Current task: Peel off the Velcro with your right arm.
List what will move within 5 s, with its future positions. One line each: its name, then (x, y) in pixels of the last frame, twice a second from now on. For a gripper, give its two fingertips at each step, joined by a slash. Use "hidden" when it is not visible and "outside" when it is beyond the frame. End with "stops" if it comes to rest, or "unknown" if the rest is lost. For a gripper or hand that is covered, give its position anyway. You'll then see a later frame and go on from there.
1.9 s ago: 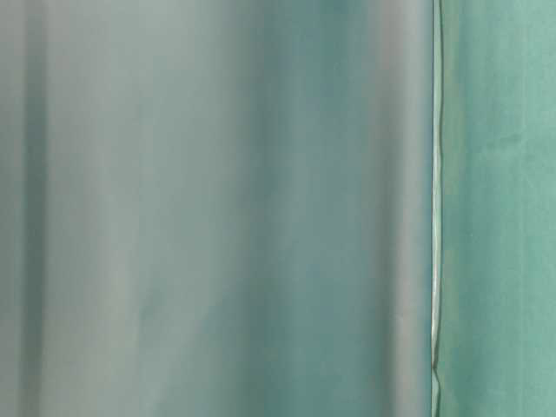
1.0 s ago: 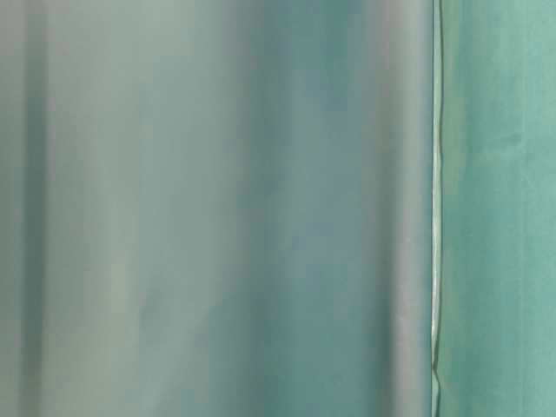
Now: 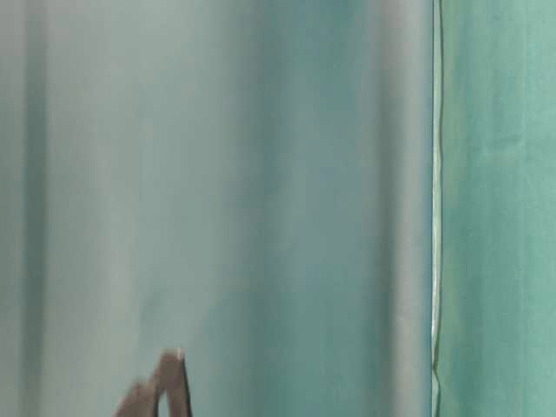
left gripper: (167, 354)/(179, 350) (206, 273)/(225, 258) (299, 248)/(299, 231) (391, 223)/(373, 204) (508, 197)/(461, 188) outside outside outside outside outside (375, 185)/(371, 179)

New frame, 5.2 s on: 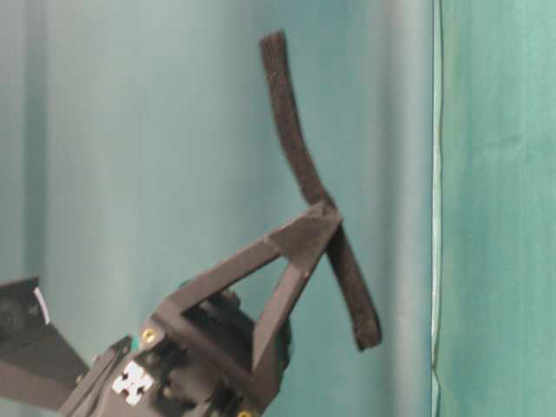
black Velcro strap bundle: (316, 192) (232, 243) (221, 247) (228, 252) (235, 257) (238, 259) stops
left gripper: (334, 211)/(331, 206) (245, 252)/(252, 257) (224, 249)/(236, 255) (229, 253)/(239, 258) (234, 257)/(243, 261) stops
right gripper: outside outside (175, 96)/(236, 76) (175, 116)/(237, 102) (175, 135)/(238, 127) (175, 142)/(234, 137) (181, 147)/(231, 144) (184, 149)/(218, 148) (183, 147)/(198, 148) (192, 143)/(202, 145) (194, 146)/(207, 147)

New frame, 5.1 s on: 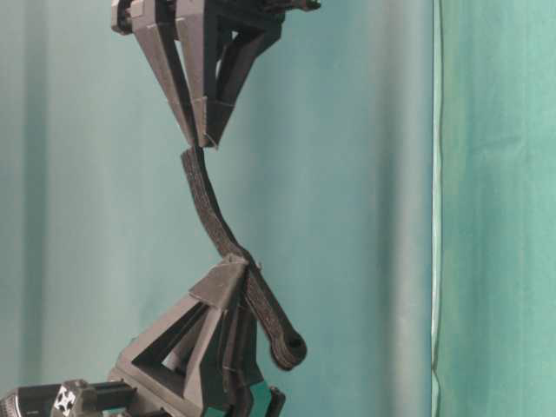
right gripper: (195, 146)/(208, 147) (192, 150)/(203, 150) (190, 153)/(199, 154) (204, 169)/(213, 170) (204, 162)/(213, 163) (185, 131)/(193, 133) (180, 133)/(195, 136) (180, 143)/(197, 145) (180, 150)/(196, 153) (180, 155)/(195, 158) (180, 150)/(195, 153)

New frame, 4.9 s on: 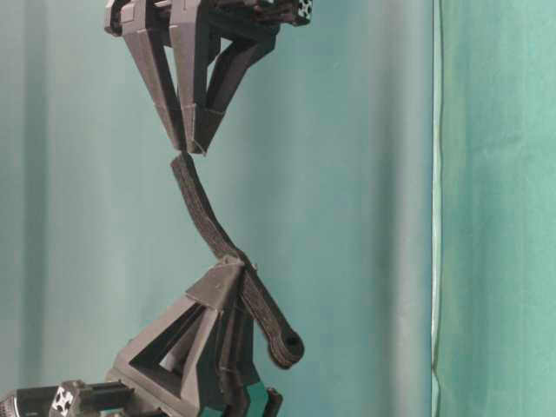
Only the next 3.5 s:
right gripper: (180, 150)/(195, 153) (180, 151)/(193, 154) (180, 155)/(188, 157) (183, 161)/(191, 163) (187, 165)/(195, 166) (195, 176)/(203, 178) stops

